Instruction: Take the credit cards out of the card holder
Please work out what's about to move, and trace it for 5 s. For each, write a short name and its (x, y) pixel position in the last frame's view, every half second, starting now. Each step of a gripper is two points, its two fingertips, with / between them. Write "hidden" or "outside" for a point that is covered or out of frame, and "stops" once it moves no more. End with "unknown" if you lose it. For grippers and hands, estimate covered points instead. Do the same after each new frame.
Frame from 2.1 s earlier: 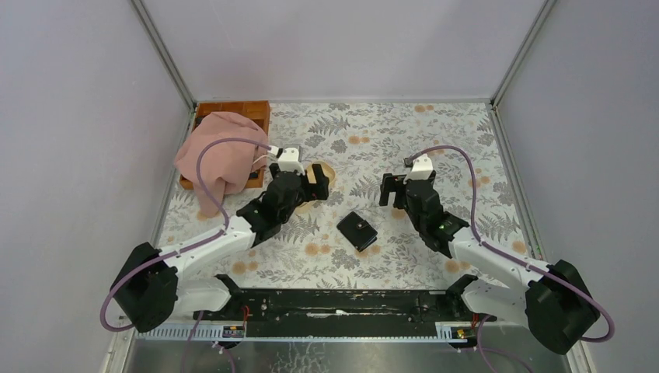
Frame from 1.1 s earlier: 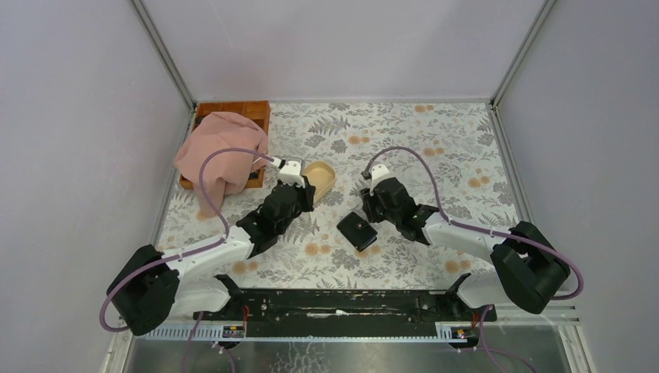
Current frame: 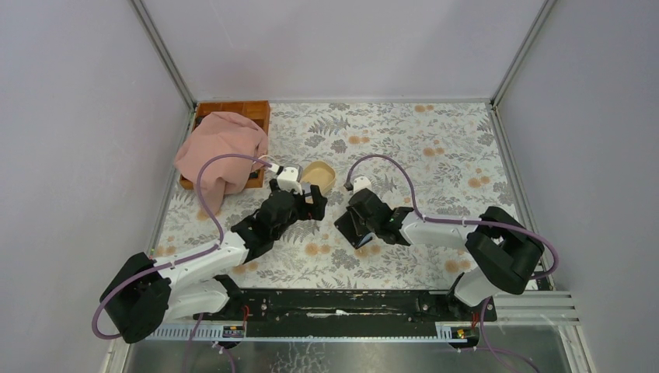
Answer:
black card holder: (355, 230) (357, 232) (356, 232) (359, 230) (361, 228) (361, 228) (361, 228) (361, 227) (374, 214) (381, 210) (391, 210)
robot's left gripper: (302, 195)/(327, 200) (335, 228)/(347, 231) (331, 236)/(340, 237) (332, 232)/(342, 233) (330, 234)/(340, 235) (325, 231)/(346, 234) (323, 231)/(344, 234) (321, 228)/(343, 232) (317, 227)/(339, 231) (317, 228)/(340, 232) (325, 228)/(348, 232)
robot's right gripper: (356, 222)/(356, 222) (359, 223)/(359, 223) (354, 229)/(371, 222) (365, 223)/(379, 219) (371, 216)/(371, 216) (357, 210)/(374, 204) (360, 217)/(370, 212) (372, 208)/(372, 208) (377, 192)/(377, 192) (406, 196)/(406, 196) (427, 201)/(430, 202)

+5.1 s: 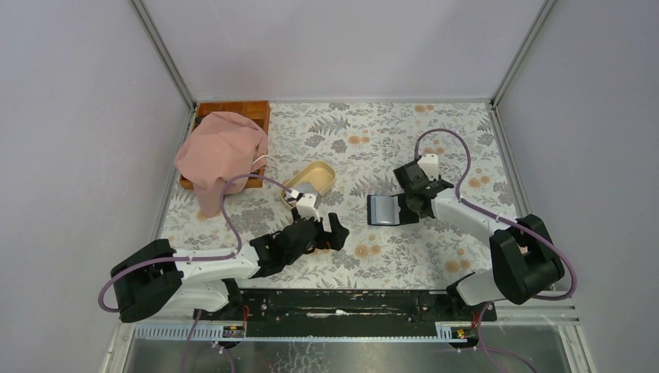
black card holder: (392, 210) (392, 210) (389, 210) (383, 212) (378, 215) (378, 215) (378, 215) (381, 217) (382, 218) (385, 219) (387, 220)
robot's left gripper: (326, 228)/(349, 232) (328, 225)/(350, 231) (342, 211)/(363, 215) (351, 209)/(365, 210) (358, 205)/(369, 205) (364, 213)/(375, 214) (371, 217)/(382, 219) (381, 221)/(391, 223) (399, 222)/(408, 226) (357, 200)/(369, 200) (365, 208)/(378, 210)
robot's right gripper: (425, 202)/(435, 202) (418, 190)/(418, 190) (395, 211)/(395, 211) (380, 216)/(380, 216) (380, 217)/(380, 217) (380, 217)/(380, 217) (380, 217)/(380, 217) (390, 208)/(398, 208) (408, 203)/(418, 205) (382, 209)/(389, 211) (380, 207)/(386, 209)

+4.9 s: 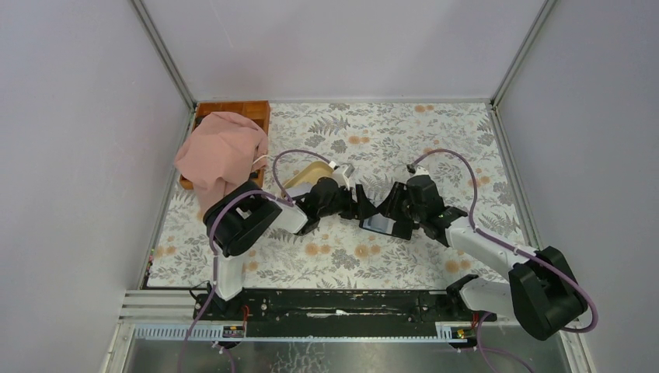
robot's left gripper: (364, 207)/(377, 209) (359, 208)/(372, 211) (368, 214)/(380, 216) (375, 220)/(387, 222) (389, 225)/(400, 228) (403, 226)/(413, 229) (417, 221)/(427, 224) (432, 215)/(440, 219) (423, 205)/(429, 211) (370, 206)/(383, 207) (371, 209)/(383, 210)
robot's right gripper: (378, 208)/(385, 209) (394, 208)/(400, 210) (398, 211)/(404, 213) (404, 213)/(410, 215) (406, 214)/(413, 216) (418, 210)/(426, 212) (424, 208)/(433, 211) (430, 205)/(440, 208) (430, 201)/(441, 204) (423, 207)/(434, 210) (422, 209)/(434, 212)

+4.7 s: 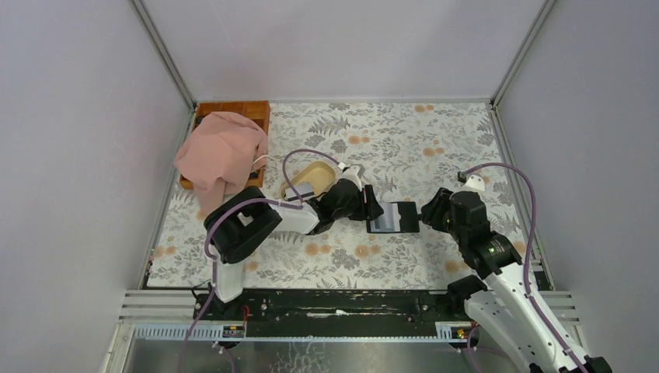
robot's left gripper: (370, 210)/(382, 210) (371, 207)/(384, 207) (377, 208)/(389, 209) (378, 211)/(391, 212) (393, 216)/(406, 217) (406, 212)/(418, 213) (416, 219)/(427, 220) (407, 230)/(416, 232) (404, 232)/(413, 234) (405, 233)/(414, 236) (380, 222)/(380, 222)
robot's right gripper: (423, 208)/(434, 211) (422, 209)/(434, 212) (422, 209)/(433, 212) (422, 210)/(433, 213) (422, 209)/(433, 212) (430, 205)/(442, 208) (436, 203)/(447, 208) (426, 194)/(437, 199) (404, 200)/(413, 205) (396, 210)/(403, 213) (391, 217)/(396, 219)

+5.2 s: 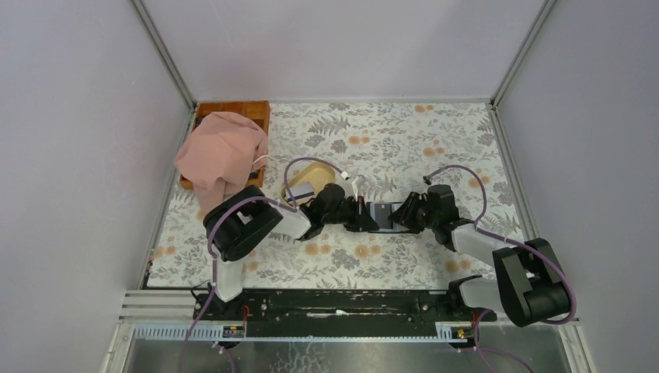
robot's left gripper: (379, 226)/(379, 226) (376, 230)/(376, 230) (378, 229)/(378, 229) (379, 229)/(379, 229) (377, 231)/(377, 231) (374, 208)/(374, 208) (371, 203)/(371, 203) (366, 212)/(366, 212) stops
robot's right gripper: (389, 217)/(394, 219) (386, 217)/(393, 220) (384, 217)/(390, 219) (383, 212)/(389, 214) (382, 214)/(387, 216) (382, 215)/(387, 217) (384, 212)/(391, 215) (383, 211)/(390, 215) (380, 209)/(386, 212) stops

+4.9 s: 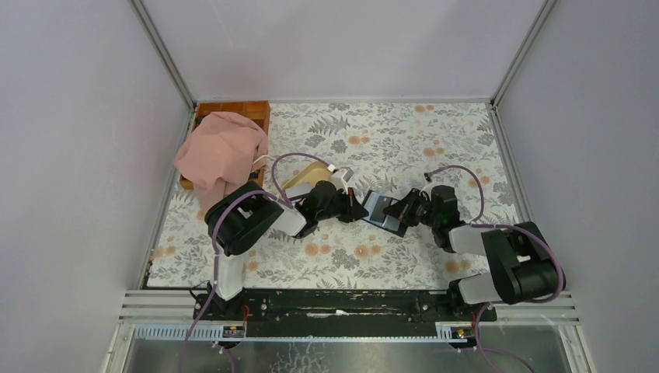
robot's right gripper: (385, 209)/(385, 209) (391, 213)/(392, 213) (391, 214)/(392, 214) (384, 214)/(392, 217) (383, 209)/(390, 212) (377, 207)/(382, 210) (374, 204)/(378, 208) (379, 208)/(384, 212) (387, 214)/(387, 214) (393, 215)/(393, 215) (398, 211)/(398, 211)

